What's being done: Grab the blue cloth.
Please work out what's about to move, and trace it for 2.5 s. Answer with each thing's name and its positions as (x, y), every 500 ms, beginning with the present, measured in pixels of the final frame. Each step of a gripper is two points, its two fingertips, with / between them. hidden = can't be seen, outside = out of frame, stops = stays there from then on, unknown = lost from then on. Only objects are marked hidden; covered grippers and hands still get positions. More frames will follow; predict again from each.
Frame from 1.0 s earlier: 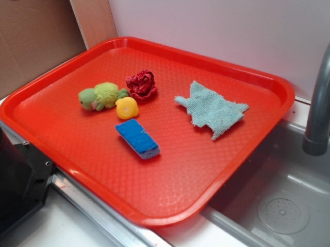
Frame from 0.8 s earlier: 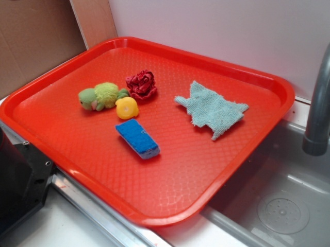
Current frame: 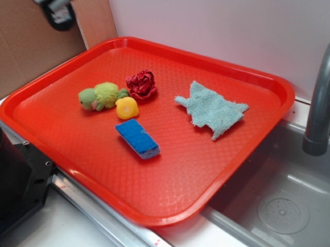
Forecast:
robot's right gripper: (56, 8)/(72, 25) (127, 42)/(142, 62) (179, 75)/(196, 97) (192, 99)/(207, 122) (197, 107)/(207, 122) (193, 106)/(199, 113)

